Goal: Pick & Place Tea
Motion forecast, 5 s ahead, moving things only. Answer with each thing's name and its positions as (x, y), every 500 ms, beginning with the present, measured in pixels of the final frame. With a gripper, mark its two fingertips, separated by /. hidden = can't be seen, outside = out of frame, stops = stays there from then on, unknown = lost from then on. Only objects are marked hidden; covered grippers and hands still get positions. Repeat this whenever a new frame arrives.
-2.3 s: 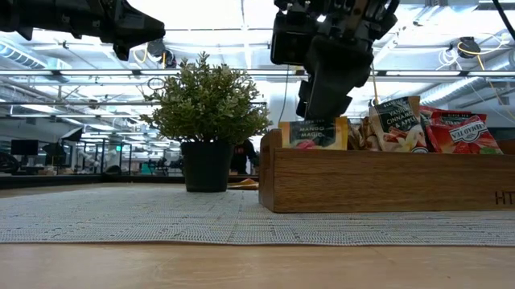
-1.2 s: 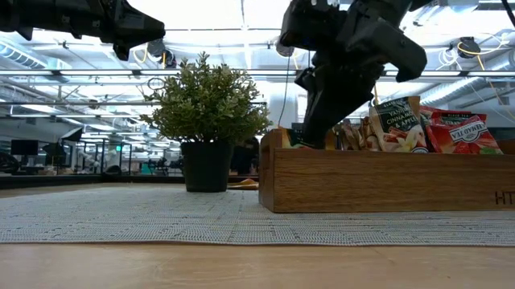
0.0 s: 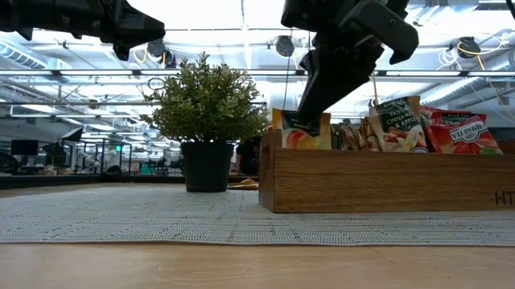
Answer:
yellow mango tea bag: (303, 143) (310, 157) stops
robot's right gripper: (301, 122)/(301, 122) (297, 108)/(293, 108) (347, 80)/(350, 79) (396, 158)/(407, 158) (391, 172)/(407, 172) (393, 181)/(409, 179) (392, 188)/(406, 188) (349, 144)/(356, 150) (375, 165)/(371, 161) (390, 191)/(385, 189) (387, 191)/(387, 191)

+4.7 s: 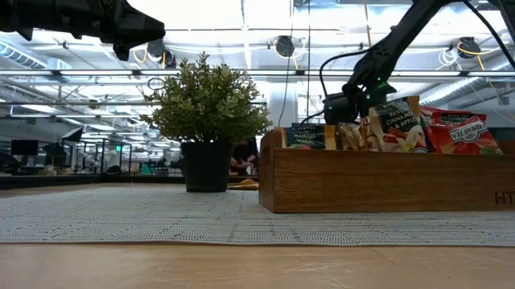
yellow mango tea bag: hidden hidden hidden hidden hidden hidden hidden (297, 64) (285, 58) (284, 55) (283, 43)
robot's left gripper: (168, 32)/(167, 26) (168, 32)/(167, 26) (168, 32)/(167, 26) (168, 32)/(167, 26) (168, 32)/(167, 26) (168, 32)/(167, 26) (168, 32)/(167, 26) (172, 19)/(171, 12) (226, 10)/(223, 0) (266, 25)/(269, 24) (269, 25)/(274, 23)
robot's right gripper: (391, 192)/(388, 190) (366, 185)/(366, 185) (360, 162)/(359, 161) (370, 189)/(367, 184) (391, 196)/(390, 194) (385, 181)/(385, 181) (328, 105)/(328, 105) (293, 60)/(293, 60) (281, 69)/(281, 69) (284, 60)/(284, 60) (283, 49)/(283, 49)

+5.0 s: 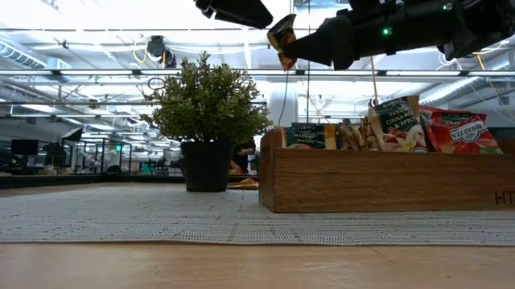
yellow mango tea bag: (283, 43) (282, 27) (283, 27) (282, 27) (280, 26) (270, 26) (252, 32) (283, 57) (291, 91) (297, 121) (300, 121)
robot's left gripper: (269, 25)/(274, 23) (269, 40)/(280, 36) (277, 29)/(286, 26) (278, 21)/(285, 17) (279, 21)/(280, 21) (260, 12)/(260, 12) (234, 9)/(234, 8) (276, 43)/(276, 43) (300, 100)/(300, 100) (288, 108)/(288, 108) (292, 106)/(292, 106)
robot's right gripper: (283, 49)/(283, 49) (281, 36)/(281, 36) (281, 34)/(281, 34) (281, 36)/(281, 36) (281, 36)/(281, 36) (281, 45)/(281, 46) (287, 37)/(286, 40) (298, 27)/(297, 33) (321, 8)/(317, 16) (322, 13)/(318, 20) (322, 13)/(318, 20)

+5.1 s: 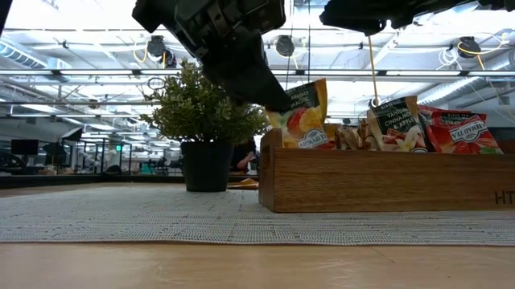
yellow mango tea bag: (301, 120) (307, 133) (311, 154) (316, 165) stops
robot's left gripper: (291, 109)/(291, 109) (294, 120)/(294, 120) (294, 122)/(294, 119) (300, 93)/(297, 81) (287, 31)/(282, 15) outside (216, 10)/outside (215, 19)/(214, 9) (215, 19)/(214, 9) (215, 21)/(216, 11) (212, 45)/(212, 38)
robot's right gripper: (322, 13)/(318, 20) (322, 13)/(318, 20) (322, 13)/(318, 20) (322, 14)/(318, 21) (324, 22)/(319, 28) (311, 95)/(312, 92) (272, 145)/(274, 147) (244, 162)/(249, 164) (257, 158)/(258, 159) (243, 130)/(243, 130) (240, 140)/(240, 140)

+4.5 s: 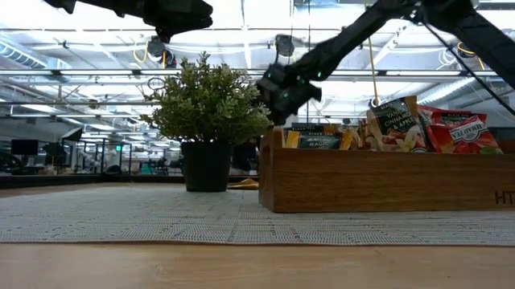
yellow mango tea bag: (245, 184) (245, 184) (245, 184) (245, 184) (245, 184) (245, 184) (247, 184) (248, 184) (250, 185) (257, 186) (257, 186)
robot's left gripper: (215, 21)/(216, 11) (212, 45)/(212, 38) (196, 65)/(204, 64) (230, 145)/(234, 139) (239, 169)/(242, 161) (243, 182)/(246, 175) (232, 185)/(238, 181) (206, 185)/(214, 187) (221, 182)/(230, 183) (248, 165)/(255, 166) (261, 158)/(268, 159)
robot's right gripper: (243, 130)/(243, 130) (240, 140)/(240, 140) (272, 69)/(272, 69) (310, 33)/(310, 33) (322, 35)/(322, 35) (322, 35)/(322, 35) (321, 34)/(321, 34) (321, 32)/(321, 32) (320, 31)/(320, 31) (320, 31)/(320, 31) (320, 36)/(320, 36)

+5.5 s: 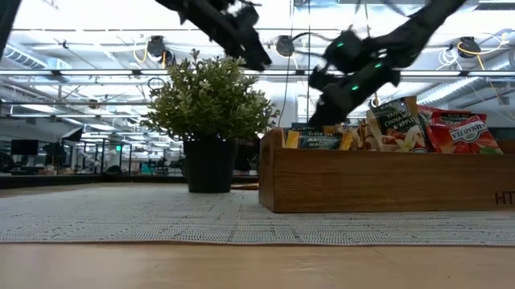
yellow mango tea bag: (257, 186) (257, 186) (257, 186) (257, 186) hidden (291, 88) (293, 57) (292, 34) (291, 25) (295, 42) (303, 71)
robot's left gripper: (266, 72)/(272, 66) (238, 61)/(245, 53) (236, 66)/(242, 59) (235, 66)/(242, 60) (234, 71)/(240, 64) (247, 61)/(251, 52) (273, 38)/(277, 32) (274, 33)/(279, 26) (280, 21)/(282, 12) (275, 16)/(275, 16) (259, 0)/(259, 0)
robot's right gripper: (301, 130)/(301, 130) (263, 171)/(267, 172) (279, 188)/(285, 185) (301, 196)/(303, 194) (301, 174)/(301, 174) (297, 106)/(297, 106) (288, 79)/(288, 79) (280, 48)/(280, 48) (278, 45)/(279, 45) (278, 49)/(279, 49) (286, 69)/(288, 71)

